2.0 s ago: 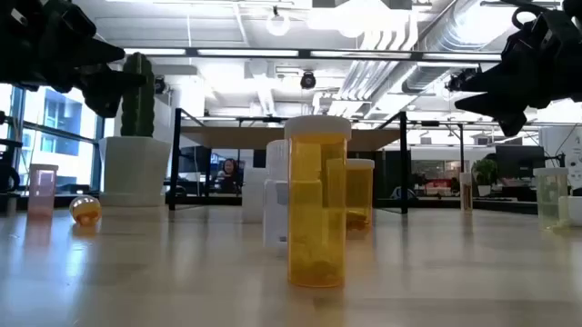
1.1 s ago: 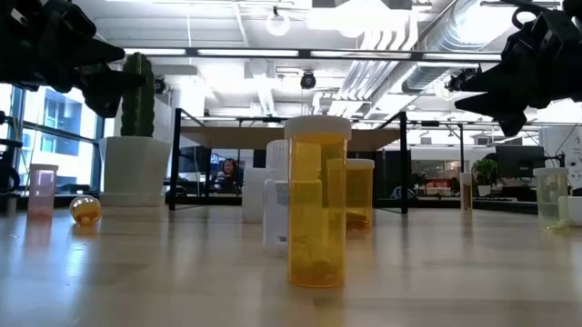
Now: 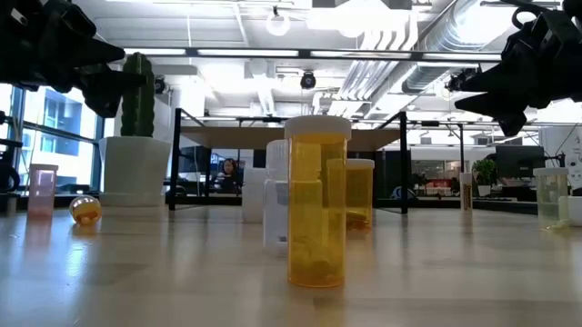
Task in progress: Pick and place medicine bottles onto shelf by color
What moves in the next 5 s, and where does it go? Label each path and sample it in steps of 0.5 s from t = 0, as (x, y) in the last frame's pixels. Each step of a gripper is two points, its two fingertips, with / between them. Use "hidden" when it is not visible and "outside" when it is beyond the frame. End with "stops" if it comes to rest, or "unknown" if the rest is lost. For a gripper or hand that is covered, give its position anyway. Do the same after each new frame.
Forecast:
robot's right gripper: (457, 93)/(454, 109) (457, 93)/(454, 109) (457, 93)/(454, 109) (457, 93)/(454, 109) (457, 93)/(454, 109) (457, 93)/(454, 109) (452, 73)/(449, 92) (452, 55)/(447, 89) (455, 19)/(447, 57) (439, 24)/(436, 56) (411, 56)/(409, 87)

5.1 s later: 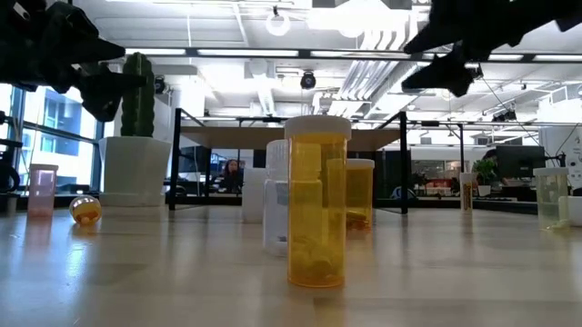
short amber pill bottle: (357, 194) (357, 194) (357, 194) (357, 194) (357, 194) (357, 194) (357, 194) (345, 166) (333, 117) (339, 74) (356, 81)
robot's left gripper: (144, 81)/(124, 54) (146, 78)/(130, 44) (146, 79)/(132, 45) (146, 80)/(132, 45) (146, 80)/(132, 45) (146, 80)/(132, 46) (146, 81)/(132, 47) (146, 81)/(132, 47) (146, 81)/(132, 47) (147, 81)/(133, 47) (150, 85)/(140, 53)
robot's right gripper: (400, 56)/(399, 88) (368, 50)/(365, 85) (330, 79)/(331, 99) (330, 132)/(330, 145) (346, 159)/(343, 169) (349, 169)/(346, 180) (349, 175)/(347, 183) (339, 156)/(341, 166) (320, 91)/(329, 107) (335, 60)/(343, 73) (351, 73)/(360, 80)

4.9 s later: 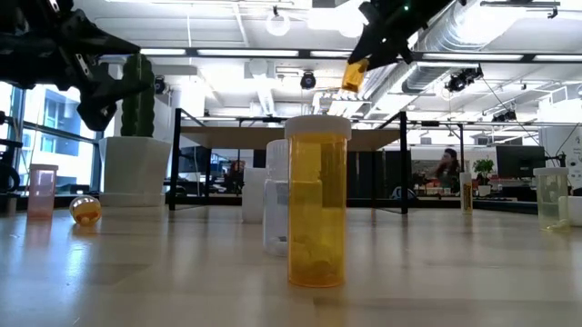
short amber pill bottle: (356, 74) (360, 110) (359, 114) stops
robot's left gripper: (150, 85)/(140, 53) (151, 86)/(142, 54) (150, 87)/(142, 53) (150, 87)/(142, 53) (151, 92)/(143, 50) (150, 45)/(136, 0) (138, 49)/(125, 10) (108, 94)/(92, 62) (53, 112)/(31, 77) (41, 140)/(26, 125) (44, 157)/(33, 154)
robot's right gripper: (349, 66)/(358, 73) (352, 106)/(362, 110) (351, 118)/(361, 121) (350, 116)/(363, 122) (343, 93)/(358, 100) (344, 83)/(360, 90) stops

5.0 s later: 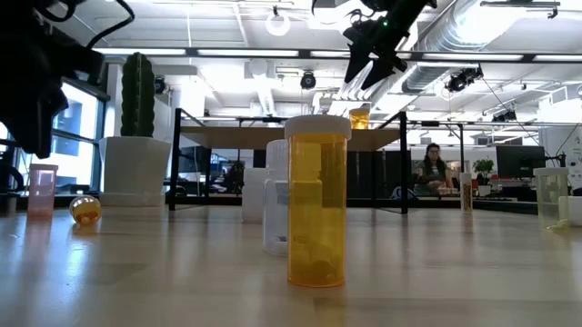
pink pill bottle: (42, 191) (42, 191) (42, 191) (38, 191) (41, 187) (68, 162) (135, 101) (189, 60) (217, 59) (220, 88) (215, 114)
robot's left gripper: (44, 157)/(33, 154) (36, 172)/(40, 174) (39, 176)/(43, 178) (31, 177)/(32, 177) (31, 177)/(32, 177) (59, 150)/(60, 148) (132, 93)/(133, 85) (186, 52)/(187, 44) (217, 51)/(221, 48) (215, 88)/(221, 86) (207, 109)/(214, 108)
robot's right gripper: (346, 84)/(362, 91) (346, 83)/(361, 90) (346, 83)/(361, 90) (346, 83)/(361, 90) (346, 83)/(361, 91) (346, 83)/(361, 91) (345, 83)/(362, 91) (345, 83)/(362, 91) (347, 84)/(364, 92) (354, 89)/(372, 97) (355, 90)/(372, 97)

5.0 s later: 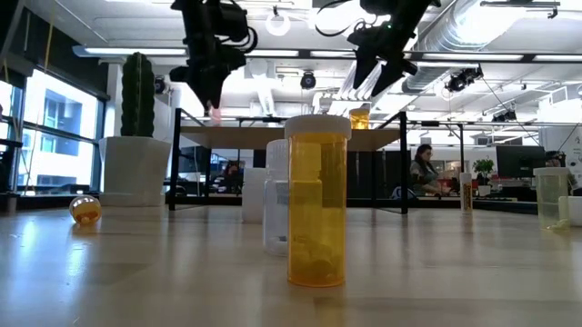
robot's left gripper: (207, 109)/(214, 108) (201, 110)/(208, 109) (205, 110)/(212, 109) (208, 109)/(214, 107) (207, 109)/(212, 108) (207, 110)/(212, 107) (207, 110)/(213, 107) (204, 106)/(210, 103) (197, 80)/(203, 75) (214, 61)/(219, 51) (212, 61)/(215, 47)
robot's right gripper: (355, 90)/(372, 97) (355, 90)/(372, 97) (355, 90)/(372, 97) (355, 90)/(372, 97) (355, 90)/(372, 97) (355, 90)/(372, 97) (355, 90)/(372, 97) (352, 88)/(368, 95) (344, 80)/(359, 92) (333, 64)/(345, 81) (327, 43)/(335, 67)

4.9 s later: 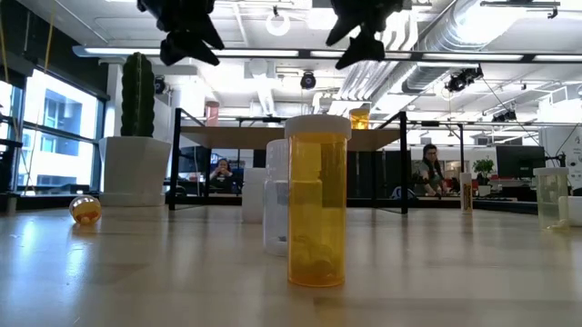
small white pill bottle: (256, 195) (256, 195) (256, 195) (256, 195) (255, 183) (254, 169) (253, 154) (270, 96) (309, 57) (327, 58) (324, 84)
robot's left gripper: (217, 63)/(221, 50) (184, 35)/(184, 16) (172, 27)/(168, 6) (165, 29)/(160, 8) (166, 31)/(162, 11) (165, 32)/(161, 12) (169, 36)/(166, 18) (173, 41)/(172, 26) (191, 38)/(194, 27) (195, 45)/(199, 37) (194, 49)/(199, 43)
robot's right gripper: (328, 45)/(337, 68) (306, 44)/(314, 74) (258, 33)/(269, 58) (239, 117)/(255, 127) (242, 174)/(261, 177) (246, 184)/(257, 186) (245, 152)/(254, 157) (266, 80)/(273, 86) (309, 50)/(315, 54) (324, 47)/(330, 50) (320, 74)/(325, 76)

